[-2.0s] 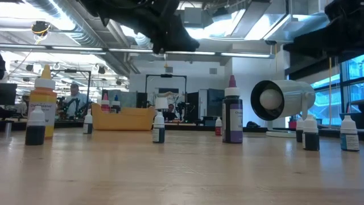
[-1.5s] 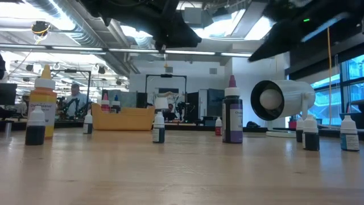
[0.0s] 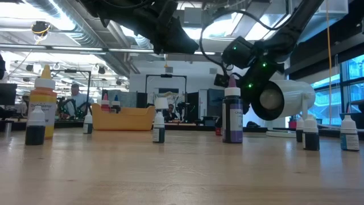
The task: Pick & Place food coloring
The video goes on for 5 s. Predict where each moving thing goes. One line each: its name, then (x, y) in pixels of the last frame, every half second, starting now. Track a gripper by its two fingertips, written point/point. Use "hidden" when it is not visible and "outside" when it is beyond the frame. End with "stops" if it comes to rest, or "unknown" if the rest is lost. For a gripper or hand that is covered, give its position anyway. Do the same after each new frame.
small red food coloring bottle: (218, 127) (213, 122) (192, 95) (170, 92) (150, 113) (151, 125) stops
robot's left gripper: (195, 52)/(198, 48) (195, 52)/(198, 49) (181, 39)/(184, 36) (168, 6)/(173, 3) (168, 8)/(172, 5) (168, 8)/(172, 5) (168, 8)/(172, 5) (167, 11)/(171, 9) (174, 9)/(176, 5) (182, 43)/(186, 41) (184, 51)/(187, 47)
robot's right gripper: (216, 127)/(218, 124) (216, 126)/(217, 125) (185, 86)/(186, 86) (165, 79)/(166, 80) (151, 111)/(152, 112) (151, 123)/(152, 123) (150, 124)/(153, 124) (182, 96)/(184, 96) (246, 49)/(242, 52) (266, 45)/(259, 50) (279, 64)/(270, 70)

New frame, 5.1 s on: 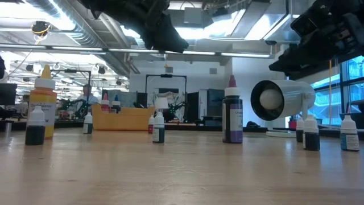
small red food coloring bottle: (151, 125) (151, 125) (151, 125) (151, 125) (151, 125) (151, 125) (151, 125) (154, 88) (141, 106) hidden hidden
robot's left gripper: (184, 51)/(187, 47) (159, 76)/(167, 74) (158, 101)/(165, 102) (154, 114)/(161, 116) (152, 119)/(159, 121) (150, 120)/(154, 122) (152, 120)/(154, 121) (152, 84)/(155, 84) (140, 102)/(143, 103) (139, 112)/(141, 112) (138, 112)/(142, 112)
robot's right gripper: (279, 64)/(269, 69) (279, 64)/(269, 69) (279, 64)/(269, 69) (279, 64)/(269, 69) (279, 64)/(269, 69) (279, 64)/(269, 69) (280, 67)/(270, 71) (280, 68)/(271, 72) (280, 70)/(270, 74) stops

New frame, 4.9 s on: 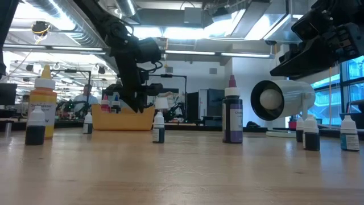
small dark food coloring bottle: (88, 124) (88, 124) (88, 124) (88, 124) (88, 124) (88, 124) (88, 124) (88, 124) (104, 115) (125, 104) (139, 99)
robot's left gripper: (138, 112)/(142, 112) (141, 109)/(145, 109) (165, 78)/(167, 77) (173, 69)/(176, 67) (175, 67)/(180, 61) (105, 97)/(116, 98) (90, 110)/(103, 114) (86, 117)/(98, 122) (90, 119)/(94, 120) (125, 99)/(127, 100) (141, 92)/(143, 92)

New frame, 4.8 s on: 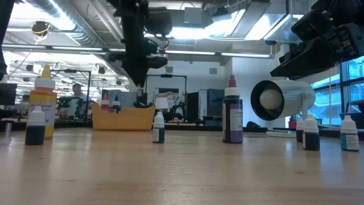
small dark food coloring bottle: (139, 93) (139, 108) (139, 114) hidden hidden hidden hidden hidden hidden hidden hidden
robot's left gripper: (139, 86)/(142, 86) (138, 103)/(141, 104) (138, 109)/(142, 110) (143, 104)/(149, 106) (176, 77)/(178, 76) (204, 43)/(205, 37) (204, 37)/(205, 30) (192, 62)/(193, 49) (183, 74)/(182, 63) (172, 103)/(170, 99) (165, 116)/(164, 116)

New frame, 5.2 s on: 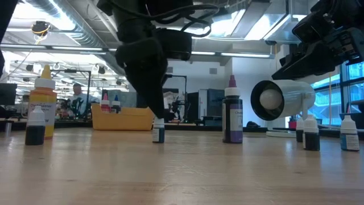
small blue food coloring bottle: (159, 128) (159, 128) (159, 124) (159, 120) (150, 108) (143, 106) hidden hidden hidden hidden hidden
robot's left gripper: (161, 117)/(160, 117) (161, 117)/(160, 117) (158, 128)/(157, 130) (157, 126)/(156, 127) (150, 83)/(152, 84) (143, 103)/(146, 104) (144, 116)/(148, 116) (145, 115)/(151, 116) (152, 91)/(159, 90) (162, 54)/(162, 47) (110, 66)/(113, 64)
robot's right gripper: (282, 76)/(273, 79) (283, 76)/(273, 79) (282, 76)/(273, 79) (282, 76)/(273, 79) (282, 76)/(273, 79) (281, 80)/(272, 82) (280, 81)/(272, 83) (280, 81)/(272, 83) (280, 81)/(272, 83) (281, 84)/(273, 85) (279, 80)/(271, 82)

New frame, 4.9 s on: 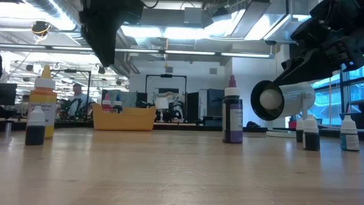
large purple food coloring bottle: (232, 113) (232, 113) (232, 113) (232, 113) (232, 113) (232, 113) (230, 113) (227, 113) (183, 69) (156, 80) (147, 103)
robot's left gripper: (107, 67)/(111, 64) (130, 55)/(132, 49) (138, 44)/(137, 36) (142, 33)/(141, 27) (142, 34)/(141, 28) (142, 34)/(141, 27) (142, 34)/(141, 27) (142, 34)/(141, 28) (141, 22)/(140, 15) (139, 16)/(138, 8) (139, 17)/(138, 9)
robot's right gripper: (281, 83)/(273, 85) (275, 71)/(268, 75) (270, 34)/(260, 41) (241, 37)/(234, 45) (231, 53)/(220, 62) (233, 81)/(219, 89) (234, 101)/(221, 105) (225, 99)/(220, 101) (180, 51)/(180, 53) (150, 65)/(151, 67) (143, 92)/(144, 93)

